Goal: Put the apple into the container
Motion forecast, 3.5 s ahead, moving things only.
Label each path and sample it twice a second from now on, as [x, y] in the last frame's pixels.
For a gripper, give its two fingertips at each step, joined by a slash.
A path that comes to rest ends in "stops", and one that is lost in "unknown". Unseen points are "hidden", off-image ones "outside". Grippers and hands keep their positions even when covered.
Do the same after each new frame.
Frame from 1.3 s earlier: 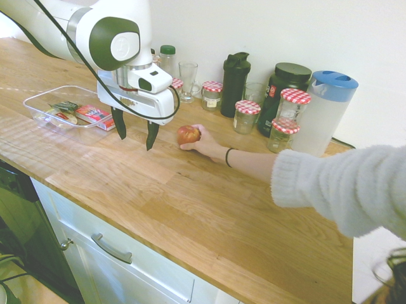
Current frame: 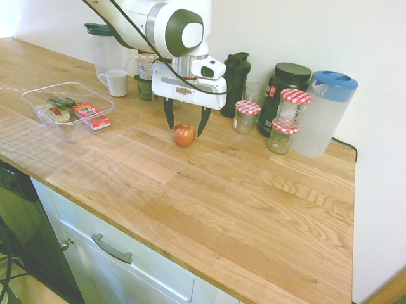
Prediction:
red apple: [184, 135] [183, 135] [183, 135] [179, 117] [119, 81] [93, 87] [88, 102] [88, 105]
robot gripper: [171, 129]/[198, 136] [170, 133]/[195, 140] [170, 137]/[193, 143] [166, 121]/[189, 127] [106, 85]/[131, 89] [80, 90]/[105, 94] [75, 105]/[100, 109] [75, 108]/[100, 112]

